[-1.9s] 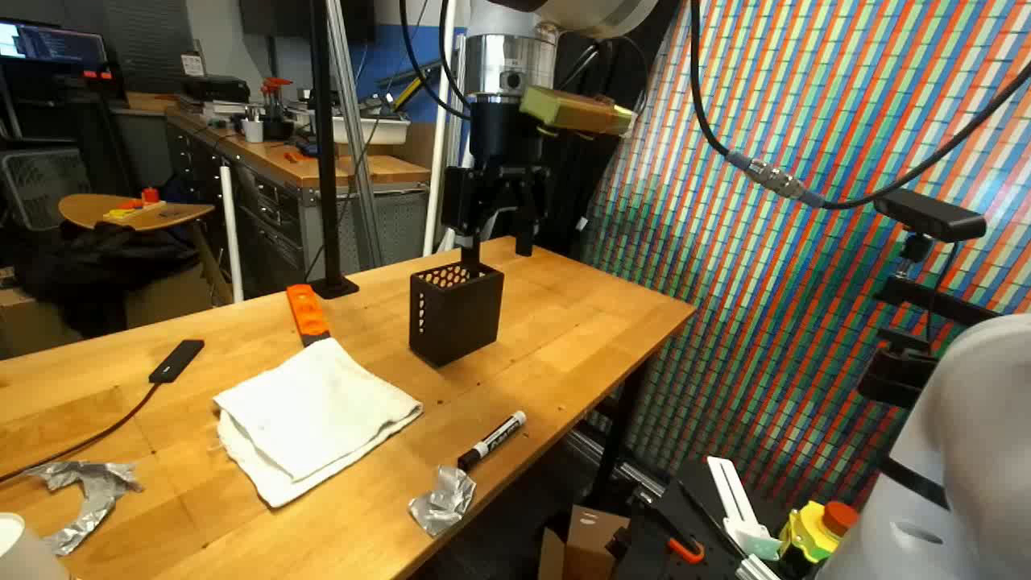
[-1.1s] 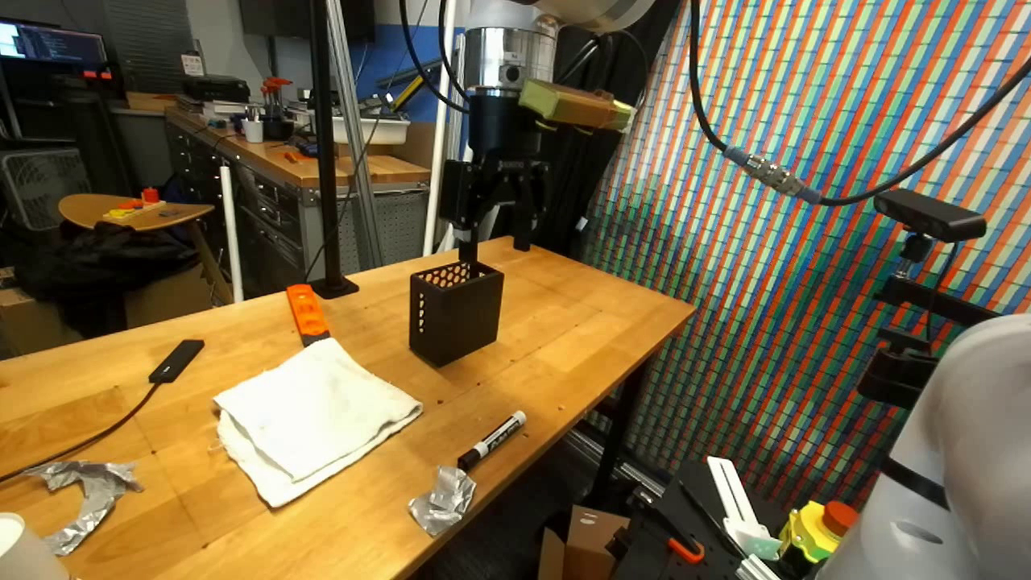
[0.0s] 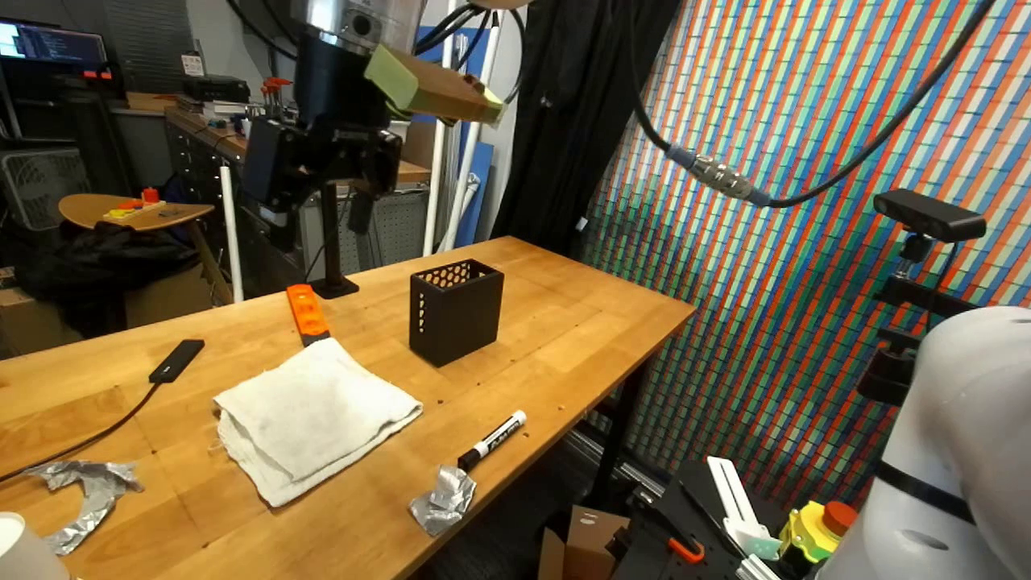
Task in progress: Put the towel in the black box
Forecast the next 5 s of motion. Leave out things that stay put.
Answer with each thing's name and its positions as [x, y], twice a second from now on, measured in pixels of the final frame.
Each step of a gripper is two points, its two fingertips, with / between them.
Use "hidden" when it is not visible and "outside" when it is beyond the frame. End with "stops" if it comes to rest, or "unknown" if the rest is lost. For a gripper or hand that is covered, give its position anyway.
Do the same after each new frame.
white towel: [316, 417] [316, 417] [316, 417] [322, 423] [332, 422] [329, 397] [354, 292] [402, 278] [449, 264] [457, 267] [457, 277]
gripper: [356, 230]/[288, 247] [299, 293]/[239, 324] [323, 350]/[287, 390] [344, 374]/[314, 416] [349, 391]/[333, 411] [337, 367]/[333, 370] [365, 260]/[360, 262] [423, 216]/[418, 218] [465, 252]/[461, 254] [480, 253]/[476, 255] [479, 252]/[475, 254]

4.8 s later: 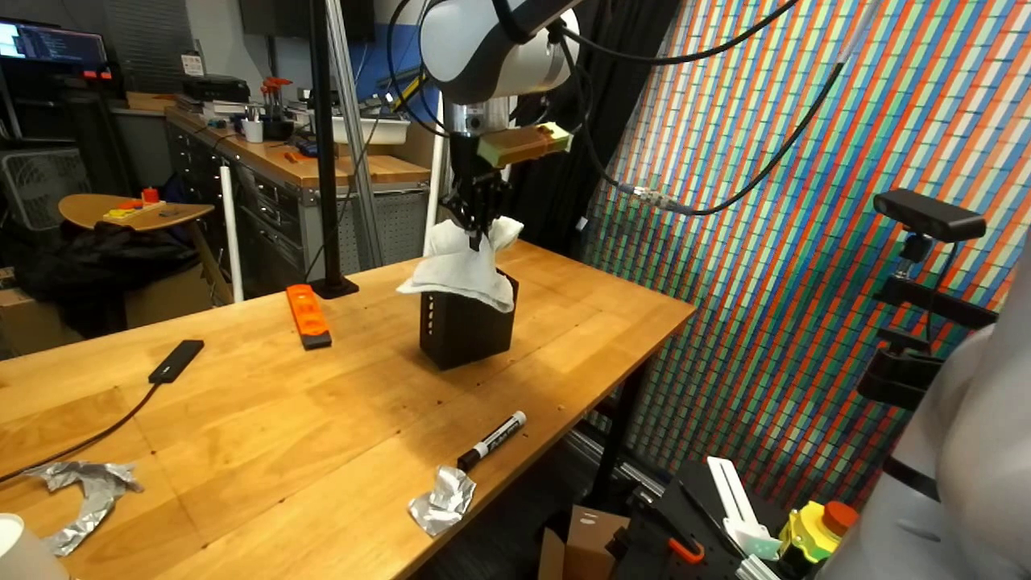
white towel: [462, 269] [449, 290] [444, 298] [443, 300] [442, 300] [440, 299] [436, 296] [431, 293] [427, 292] [424, 294] [437, 308]
black perforated box: [467, 316] [466, 319] [465, 322] [463, 324] [462, 323] [460, 322] [454, 323] [448, 323] stops
gripper: [482, 246]/[478, 248] [464, 272]/[459, 274] [449, 301]/[445, 304] [452, 303]/[448, 305] [454, 316]/[450, 317] [458, 313]/[448, 316] [463, 288]/[433, 296] [449, 272]/[438, 275] [437, 264]/[436, 264] [440, 281]/[438, 281] [456, 327]/[455, 327]

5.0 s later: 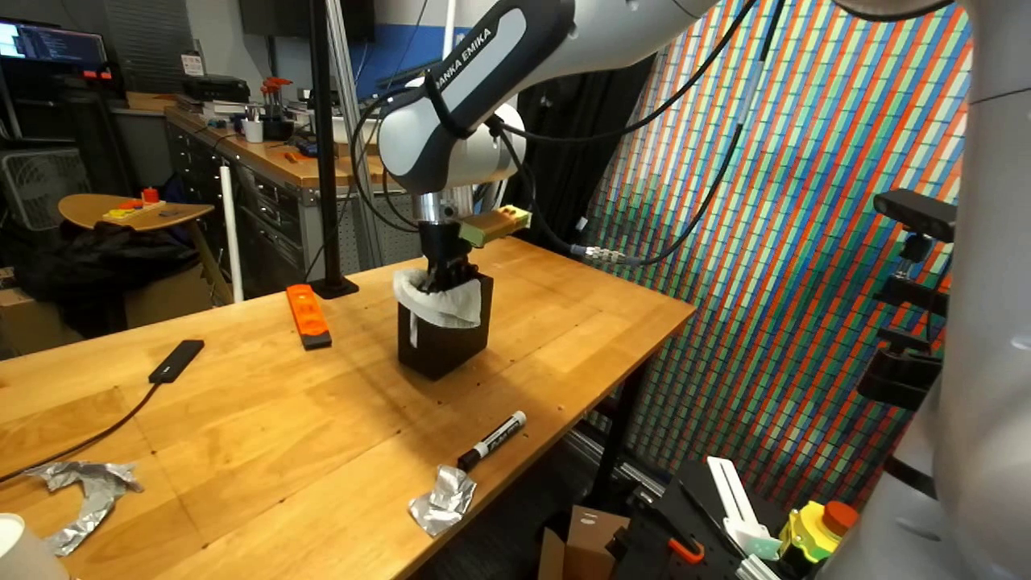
gripper: [456, 327]/[455, 327] [459, 326]/[457, 327] [454, 287]/[435, 297] [436, 240]/[398, 252] [398, 244]/[362, 260] [399, 264]/[372, 286] [390, 281]/[380, 290] [385, 276]/[383, 278] [410, 253]/[408, 255] [433, 257]/[431, 259] [444, 279]/[442, 281]

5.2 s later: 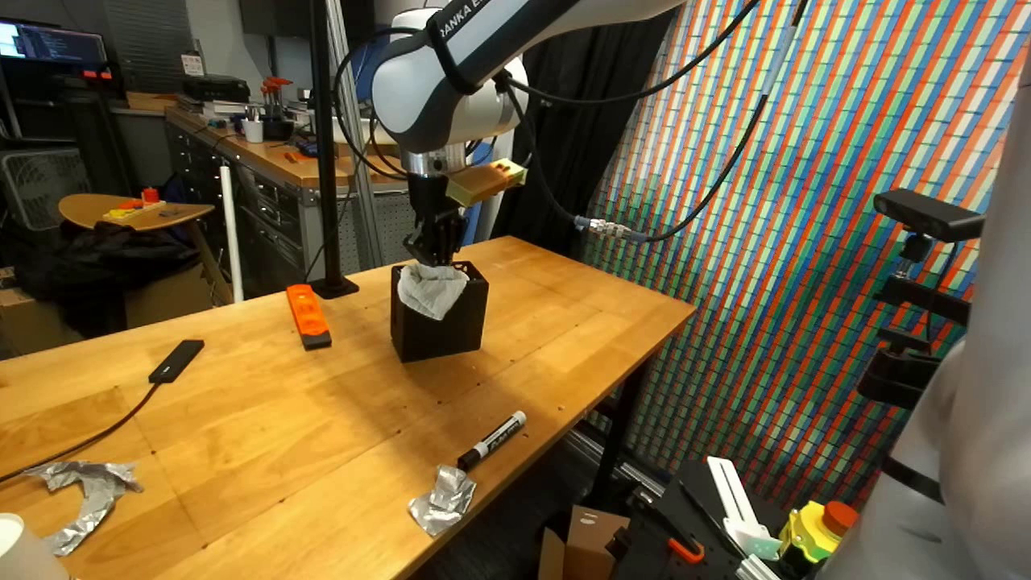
gripper: [444, 280]/[442, 282] [445, 285]/[442, 286] [441, 304]/[439, 306] [444, 316]/[442, 318] [446, 329]/[444, 330] [444, 327]/[442, 329] [439, 292]/[428, 301] [451, 253]/[425, 270] [471, 241]/[457, 249] [488, 256]/[488, 256] [500, 284]/[499, 285]

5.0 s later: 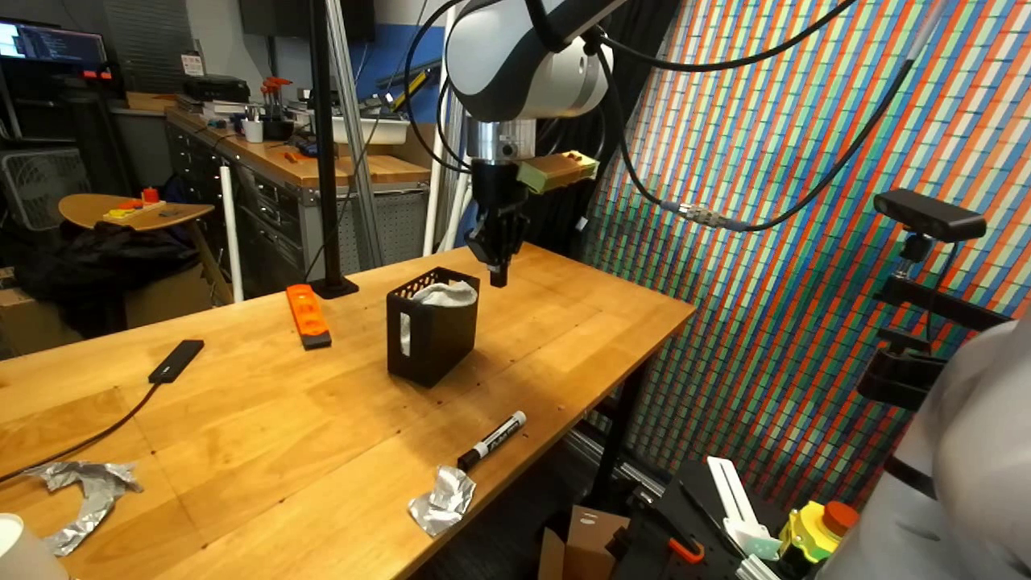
gripper: [500, 284]/[499, 285] [495, 307]/[495, 308] [475, 306]/[474, 306] [463, 299]/[462, 299] [456, 296]/[455, 296] [444, 287]/[443, 287] [437, 280]/[436, 280] [435, 286]/[434, 287] [434, 288]/[434, 289] [445, 301]/[445, 301] [441, 306]/[440, 307]

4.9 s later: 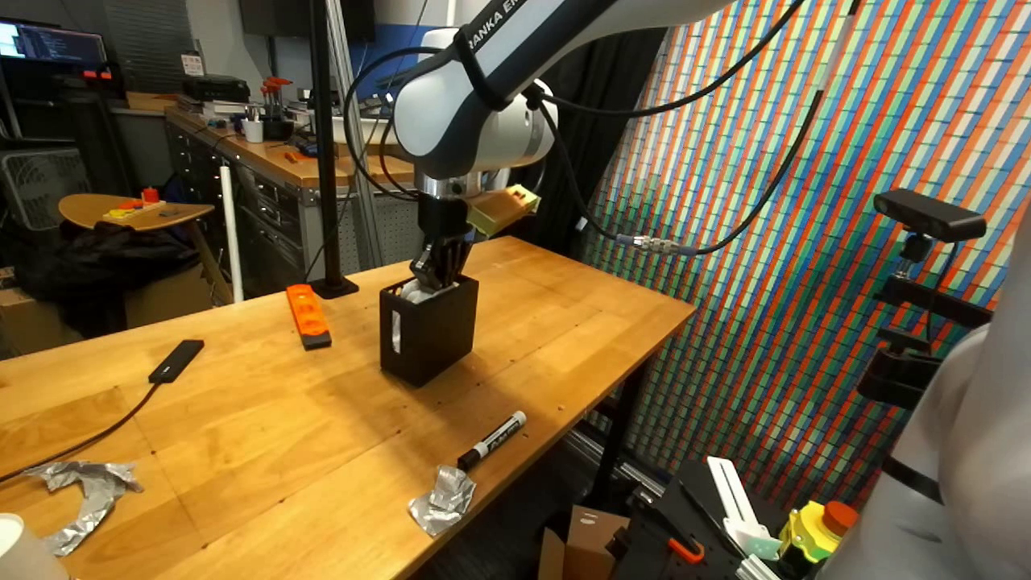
white towel: [424, 317] [424, 321] [425, 324] [425, 327] [425, 329] [426, 329] [431, 326] [441, 321] [444, 319] stops
black perforated box: [427, 325] [427, 325] [428, 325] [428, 325] [428, 325] [429, 325] [433, 324] [442, 319] stops
gripper: [441, 305]/[441, 305] [439, 310]/[438, 311] [440, 311]/[440, 311] [437, 324]/[436, 324] [435, 325]/[434, 325] [433, 328]/[433, 329] [440, 322]/[440, 322] [454, 314]/[453, 315] [459, 302]/[448, 309] [465, 278]/[437, 296] [458, 272]/[435, 285]

